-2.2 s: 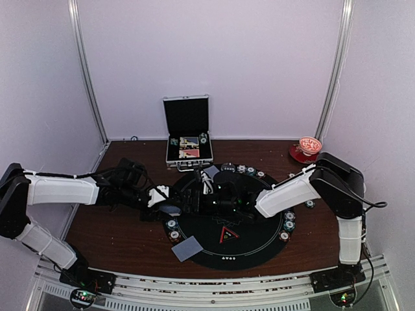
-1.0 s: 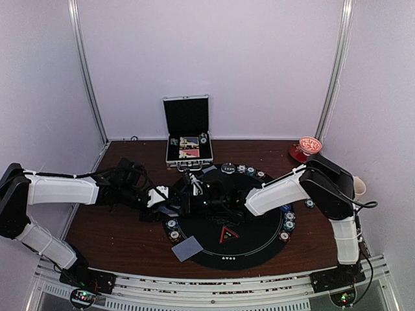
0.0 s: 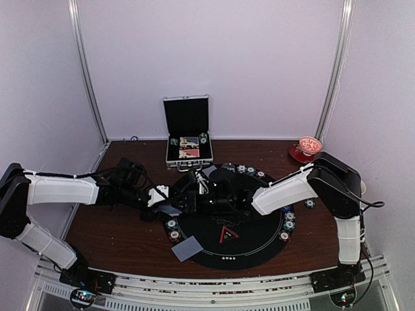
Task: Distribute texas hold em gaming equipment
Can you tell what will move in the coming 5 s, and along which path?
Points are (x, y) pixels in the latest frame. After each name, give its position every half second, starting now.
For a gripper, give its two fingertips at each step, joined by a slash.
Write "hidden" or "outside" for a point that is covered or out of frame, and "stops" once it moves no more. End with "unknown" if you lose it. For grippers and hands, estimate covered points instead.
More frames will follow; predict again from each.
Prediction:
blue-backed playing card: (171, 208) (175, 207) (186, 204) (231, 192) (273, 185) (280, 190) (281, 191) (281, 191) (281, 192) hidden hidden
robot's right gripper: (174, 204)/(178, 205) (180, 203)/(181, 203) (186, 202)/(186, 202) (243, 182)/(243, 182) (282, 186)/(282, 186) (284, 186)/(284, 186) (286, 185)/(288, 187) (290, 177)/(298, 184) (260, 168)/(272, 174) (191, 194)/(204, 197) (171, 200)/(184, 203)

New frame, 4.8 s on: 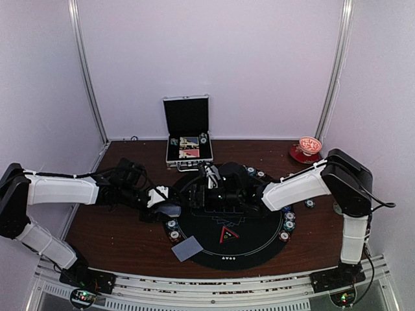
blue-backed playing card: (169, 209) (169, 209) (169, 209) (170, 209) (177, 208) (193, 206) (199, 219) (189, 243) (186, 248) (185, 250) (185, 251)
robot's right gripper: (177, 198)/(190, 201) (169, 204)/(181, 206) (168, 206)/(177, 207) (174, 206)/(179, 207) (181, 205)/(181, 205) (199, 198)/(199, 198) (200, 225)/(200, 225) (190, 240)/(190, 240) (188, 243)/(190, 242) (190, 235)/(200, 230) (180, 218)/(194, 214)

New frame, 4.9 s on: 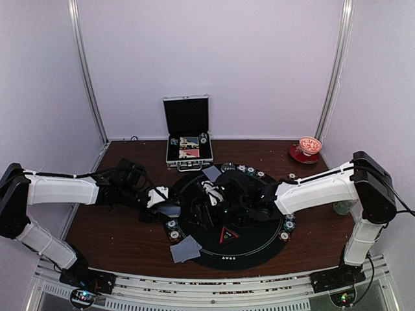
blue-backed playing card: (169, 209) (169, 209) (169, 209) (168, 210) (168, 210) (174, 208) (184, 205) (204, 184) (211, 169) (211, 165) (212, 170)
robot's right gripper: (186, 223)/(200, 218) (169, 210)/(183, 210) (168, 201)/(181, 203) (166, 206)/(178, 207) (169, 208)/(176, 209) (177, 206)/(180, 206) (186, 204)/(186, 204) (210, 177)/(210, 177) (218, 169)/(218, 169) (215, 163)/(215, 163) (215, 164)/(218, 167)

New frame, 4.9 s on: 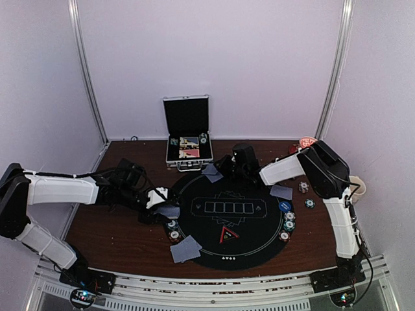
deck of blue-backed cards: (167, 211) (167, 211) (167, 211) (167, 211) (167, 211) (167, 211) (167, 211) (167, 211) (167, 211) (165, 205) (159, 193)
four of spades card: (168, 210) (168, 210) (168, 210) (168, 210) (168, 210) (168, 210) (169, 210) (175, 209) (188, 204) (207, 187) hidden
blue-backed playing card: hidden hidden hidden hidden hidden hidden hidden hidden (167, 210) (166, 204) (160, 192)
robot's left gripper: (171, 206)/(170, 221) (171, 206)/(170, 221) (171, 206)/(171, 221) (171, 206)/(171, 221) (171, 207)/(171, 221) (171, 207)/(171, 222) (171, 207)/(170, 221) (170, 206)/(170, 221) (171, 206)/(170, 221) (169, 201)/(169, 216) (160, 189)/(162, 202)
robot's right gripper: (215, 164)/(218, 166) (217, 168)/(224, 174) (218, 154)/(231, 162) (202, 187)/(220, 189) (176, 201)/(191, 202) (167, 205)/(180, 206) (170, 207)/(176, 208) (178, 206)/(180, 207) (187, 204)/(187, 204) (210, 184)/(210, 184) (211, 179)/(211, 179)

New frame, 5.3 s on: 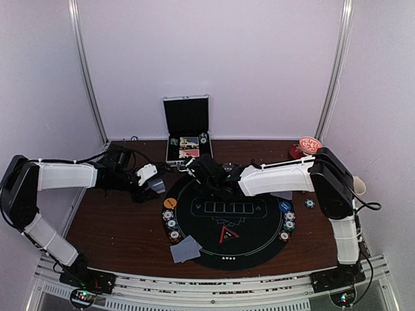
deck of blue-backed cards: (155, 185) (155, 184) (155, 183) (155, 183) (155, 183) (158, 188) (159, 196) (160, 200) stops
blue-backed playing card: (155, 184) (155, 183) (155, 182) (155, 182) (155, 182) (158, 187) (160, 195) (160, 199) (160, 200) (161, 201) (165, 201)
robot's left gripper: (155, 184)/(159, 196) (154, 184)/(159, 195) (154, 183)/(158, 194) (154, 183)/(159, 194) (155, 183)/(159, 195) (160, 185)/(162, 198) (164, 192)/(164, 207) (165, 197)/(165, 211) stops
robot's right gripper: (205, 179)/(205, 179) (191, 195)/(191, 195) (186, 204)/(190, 196) (186, 208)/(192, 196) (182, 202)/(196, 183) (175, 180)/(192, 177) (169, 191)/(181, 193) (160, 195)/(170, 198) (161, 197)/(168, 199) (163, 199)/(169, 200) (168, 198)/(171, 198)

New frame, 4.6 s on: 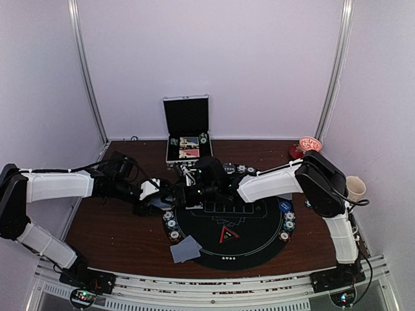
blue-backed playing card: (161, 201) (165, 201) (169, 201) (171, 201) (193, 186) (211, 174) hidden hidden hidden hidden hidden
robot's right gripper: (163, 199)/(169, 200) (169, 198)/(172, 198) (173, 199)/(174, 199) (175, 198)/(175, 198) (188, 191)/(188, 191) (220, 171)/(220, 171) (214, 189)/(214, 189) (204, 198)/(204, 198) (200, 203)/(203, 199) (198, 206)/(204, 199) (195, 204)/(205, 193)

